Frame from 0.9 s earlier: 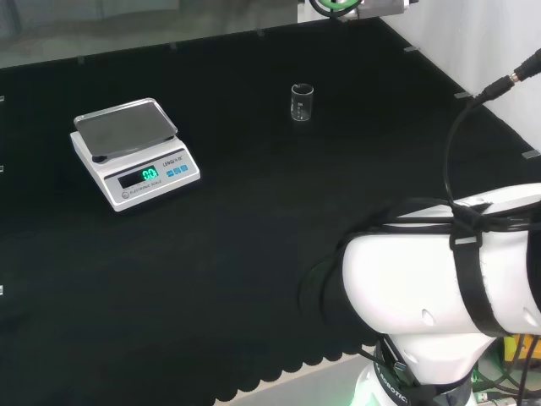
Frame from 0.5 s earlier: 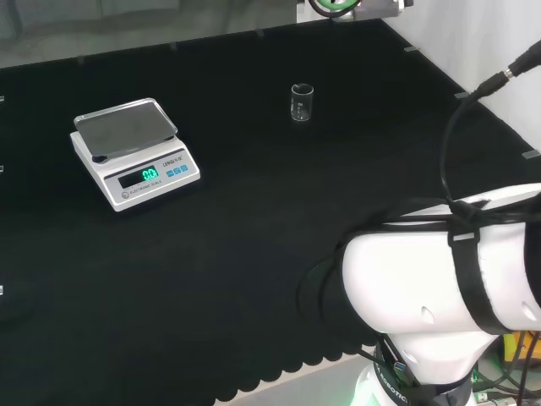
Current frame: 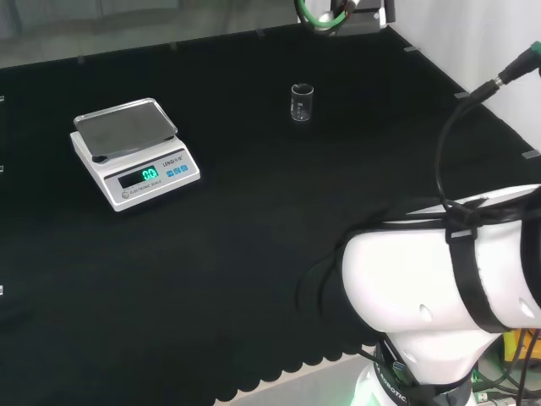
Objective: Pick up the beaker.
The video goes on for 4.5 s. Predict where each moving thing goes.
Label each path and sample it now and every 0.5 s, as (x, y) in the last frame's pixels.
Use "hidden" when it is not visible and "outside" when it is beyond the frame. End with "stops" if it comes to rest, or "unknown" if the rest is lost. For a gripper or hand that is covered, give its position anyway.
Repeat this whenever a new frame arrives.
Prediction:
robot's hand: outside outside outside (293, 14) (298, 33) (303, 60) (297, 78) (299, 84) (302, 99) (304, 96)

